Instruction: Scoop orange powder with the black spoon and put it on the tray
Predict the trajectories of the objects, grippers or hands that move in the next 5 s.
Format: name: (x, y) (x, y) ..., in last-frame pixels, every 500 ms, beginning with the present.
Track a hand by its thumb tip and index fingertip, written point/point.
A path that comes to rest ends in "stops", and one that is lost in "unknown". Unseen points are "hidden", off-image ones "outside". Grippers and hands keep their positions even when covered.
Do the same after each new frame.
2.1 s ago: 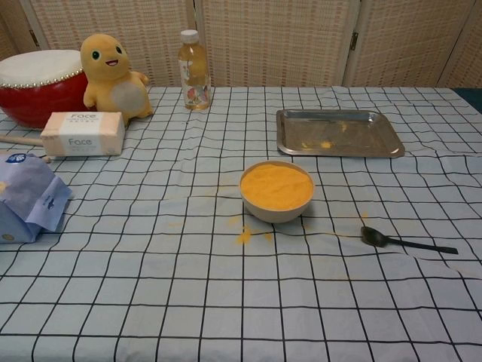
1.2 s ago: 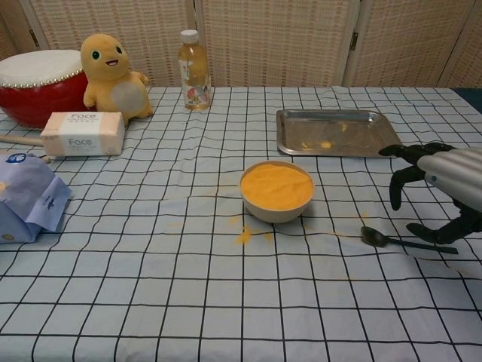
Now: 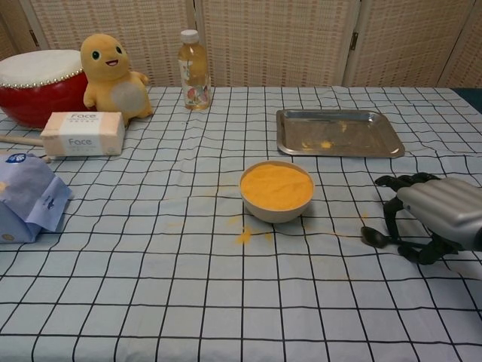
black spoon: (404, 242) (411, 242) (398, 188) (324, 164) (299, 173) (300, 180) stops
robot hand: (400, 249)/(397, 241) (402, 248)/(401, 242) (388, 193)/(388, 188) (317, 170)/(317, 164) (300, 170)/(296, 165) (318, 162)/(309, 153) (353, 160)/(344, 153) (358, 168)/(352, 160) (345, 168)/(340, 161) (344, 170)/(340, 164) (341, 172)/(340, 168)

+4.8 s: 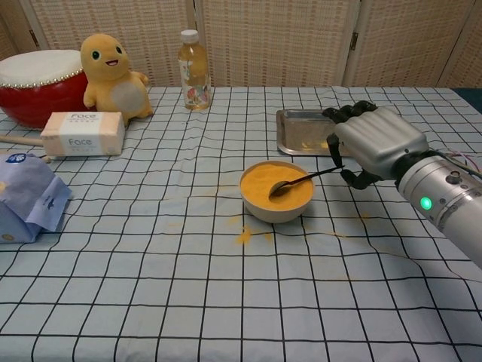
black spoon: (302, 179) (301, 177) (298, 162) (291, 157) (297, 166) (291, 163) (281, 167) (293, 172) (301, 169) (303, 184) (287, 170)
robot hand: (343, 172)/(340, 167) (338, 169)/(340, 166) (336, 152)/(337, 148) (328, 140)/(329, 137) (333, 148)/(334, 145) (327, 144)/(328, 141) (317, 150)/(317, 146) (330, 152)/(330, 148) (340, 148)/(340, 145) (340, 163)/(340, 159) (323, 152)/(324, 149)

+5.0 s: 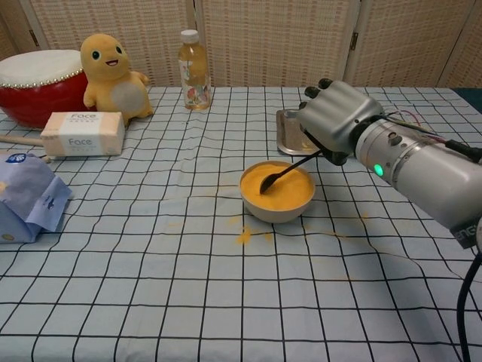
black spoon: (287, 170) (297, 179) (295, 186) (294, 182) (282, 167) (291, 159) (290, 166) (311, 135) (333, 119) (336, 132) (334, 136)
robot hand: (323, 152)/(324, 149) (334, 158)/(334, 155) (332, 171)/(332, 167) (328, 167)/(328, 163) (318, 154)/(318, 151) (326, 148)/(327, 144) (326, 157)/(326, 154) (348, 126)/(349, 122) (368, 113)/(368, 109) (364, 130)/(363, 125) (390, 119)/(371, 77)

